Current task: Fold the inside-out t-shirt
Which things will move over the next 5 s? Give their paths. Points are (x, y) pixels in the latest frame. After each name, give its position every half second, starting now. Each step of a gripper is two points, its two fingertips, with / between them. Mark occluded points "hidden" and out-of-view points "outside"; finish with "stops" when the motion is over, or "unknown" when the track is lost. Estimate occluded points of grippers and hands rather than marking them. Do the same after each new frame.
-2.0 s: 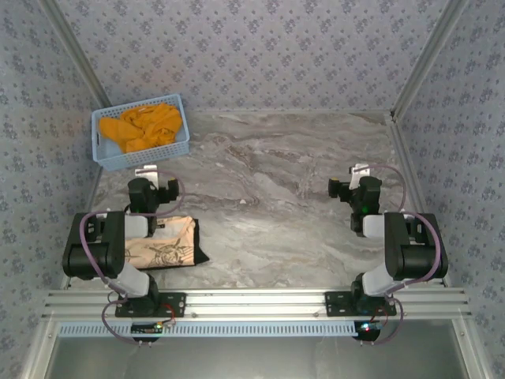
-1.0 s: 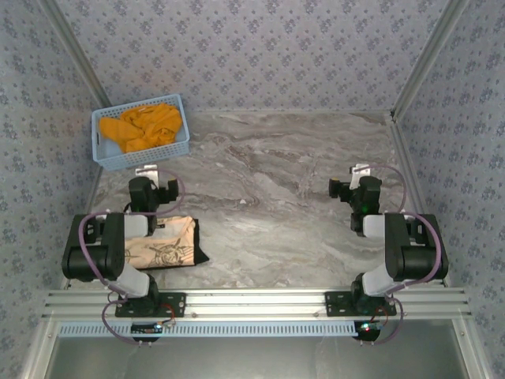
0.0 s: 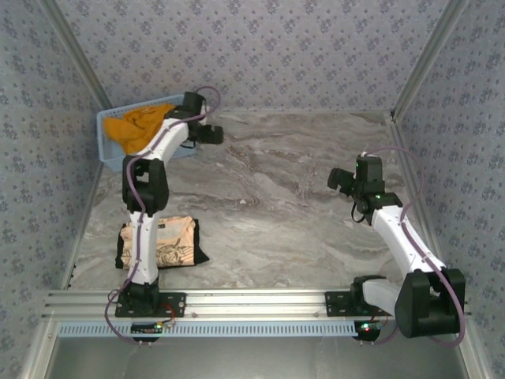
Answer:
light blue laundry basket: (147, 133) (238, 152) (255, 153) (271, 154) (350, 155) (382, 156) (388, 154) stops
orange t-shirt: (148, 128) (238, 148) (254, 149) (271, 151) (351, 151) (381, 154) (385, 155) (380, 151) (361, 123) (297, 138) (270, 178)
robot's left gripper: (194, 138)/(218, 139) (278, 165)/(300, 176) (180, 165)/(208, 160) (178, 233)/(203, 223) (163, 240)/(188, 226) (174, 231)/(197, 217) (172, 224)/(196, 212) (173, 221)/(196, 208) (178, 212)/(199, 199) (178, 203)/(199, 191) (180, 202)/(200, 191)
robot's right gripper: (336, 176)/(363, 185) (338, 172)/(364, 182) (298, 166)/(313, 168) (317, 169)/(322, 170) (373, 196)/(376, 199) (376, 189)/(377, 196) (378, 166)/(392, 183) (373, 159)/(384, 165) (375, 102)/(376, 102) (275, 79)/(281, 76) (266, 161)/(282, 157)

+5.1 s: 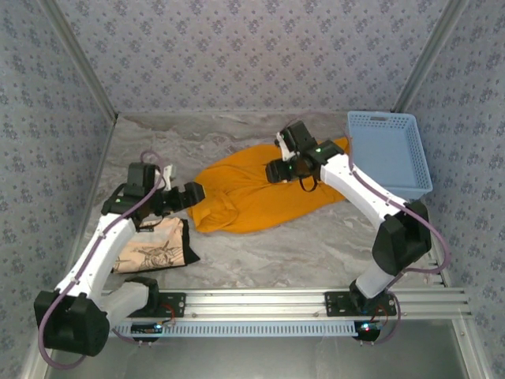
orange t-shirt: (268, 186) (268, 186) (267, 186) (267, 185) (267, 185) (260, 169) (254, 154) (249, 154) (252, 154) (243, 79) (248, 151)
robot's left gripper: (184, 203)/(204, 194) (199, 211)/(221, 209) (217, 205)/(218, 205) (206, 179)/(218, 180) (225, 209)/(236, 209) (221, 192)/(221, 192) (142, 114)/(142, 115) (129, 83)/(130, 84) (163, 58)/(164, 59) (147, 23)/(147, 23) (199, 205)/(211, 213)
robot's right gripper: (271, 175)/(289, 172) (316, 178)/(332, 183) (315, 175)/(315, 175) (320, 144)/(321, 144) (323, 166)/(323, 166) (330, 164)/(331, 164) (358, 115)/(358, 115) (375, 87)/(376, 87) (341, 61)/(341, 61) (358, 35)/(359, 35) (333, 190)/(340, 191)

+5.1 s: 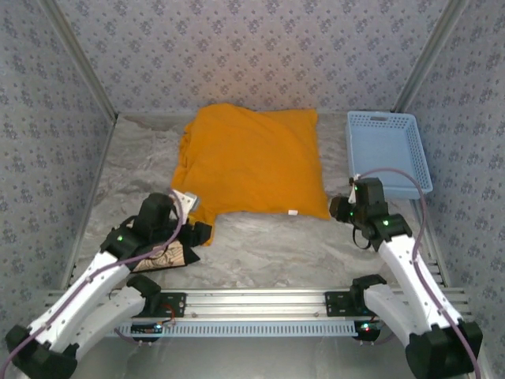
orange t-shirt: (249, 166) (247, 167) (246, 168) (248, 174) (251, 182) stops
folded peach and black shirts: (150, 245) (150, 245) (144, 244) (127, 244) (119, 241) (127, 235) (136, 229) (136, 229) (136, 229) (129, 234) (122, 239)
robot's left gripper: (195, 219)/(211, 226) (166, 221)/(181, 213) (147, 258)/(153, 248) (121, 253)/(128, 241) (131, 232)/(144, 214) (140, 232)/(157, 216) (127, 249)/(148, 225) (100, 226)/(116, 198) (111, 219)/(127, 193) (126, 208)/(144, 185) (164, 191)/(180, 179)
robot's right gripper: (334, 204)/(343, 206) (285, 200)/(297, 198) (248, 204)/(260, 201) (251, 218)/(261, 215) (274, 223)/(288, 221) (288, 211)/(301, 212) (251, 213)/(264, 209) (175, 217)/(187, 208) (160, 230)/(172, 223) (152, 259)/(163, 249) (200, 235)/(214, 225)

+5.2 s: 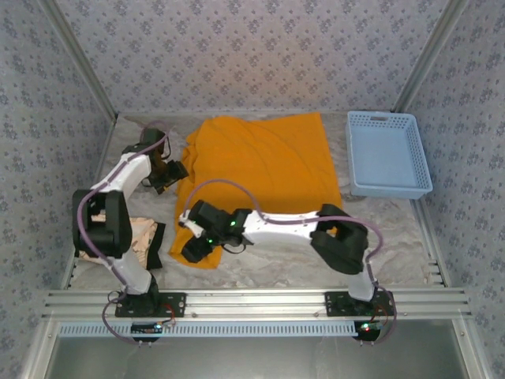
orange t-shirt: (252, 182) (252, 183) (252, 186) (251, 188) (250, 189) (248, 190) (254, 183) (257, 186) (251, 192) (247, 194) (246, 193)
robot's left gripper: (169, 188)/(184, 178) (176, 187)/(176, 187) (162, 196)/(167, 192) (184, 198)/(191, 193) (173, 205)/(176, 203) (193, 179)/(199, 175) (216, 149)/(222, 146) (218, 159)/(230, 155) (206, 174)/(215, 169) (213, 148)/(224, 144) (225, 143)/(240, 144)
robot's right gripper: (187, 253)/(198, 241) (197, 266)/(197, 266) (201, 277)/(204, 268) (251, 213)/(264, 208) (319, 214)/(333, 217) (324, 228)/(328, 229) (286, 250)/(295, 250) (301, 200)/(312, 201) (283, 219)/(293, 219) (258, 233)/(273, 232) (330, 217)/(343, 226)

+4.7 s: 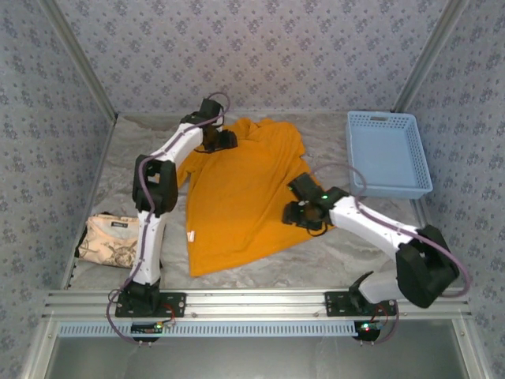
robot's left gripper: (220, 148)/(233, 145) (251, 173)/(264, 183) (279, 214)/(286, 230) (285, 221)/(292, 237) (285, 221)/(292, 236) (284, 222)/(291, 238) (299, 221)/(307, 240) (295, 221)/(301, 233) (278, 224)/(279, 225) (273, 193)/(273, 194) (265, 184)/(265, 185)
robot's right gripper: (287, 219)/(303, 223) (338, 214)/(347, 223) (335, 214)/(342, 222) (336, 213)/(345, 222) (337, 218)/(347, 227) (341, 222)/(342, 222) (340, 206)/(340, 206) (342, 201)/(343, 202) (351, 203)/(351, 204) (314, 211)/(323, 213) (261, 236)/(275, 225)

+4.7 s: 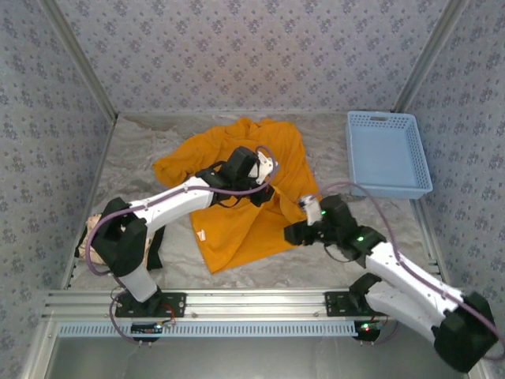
orange t-shirt: (245, 191) (245, 189) (249, 188) (237, 180) (242, 182) (248, 187) (254, 208) (258, 221) stops
robot's left gripper: (272, 192)/(272, 193) (263, 183)/(263, 184) (232, 162)/(233, 162) (191, 164)/(201, 162) (220, 174)/(233, 174) (232, 193)/(244, 194) (222, 182)/(224, 182) (238, 208)/(246, 209) (242, 233)/(252, 236) (239, 230)/(239, 230) (217, 227)/(226, 233)
robot's right gripper: (283, 230)/(294, 226) (254, 232)/(267, 221) (276, 219)/(276, 219) (291, 218)/(294, 215) (265, 211)/(273, 200) (263, 206)/(264, 205) (265, 180)/(265, 180) (276, 235)/(280, 222) (268, 249)/(270, 241) (290, 196)/(290, 195) (305, 203)/(307, 201)

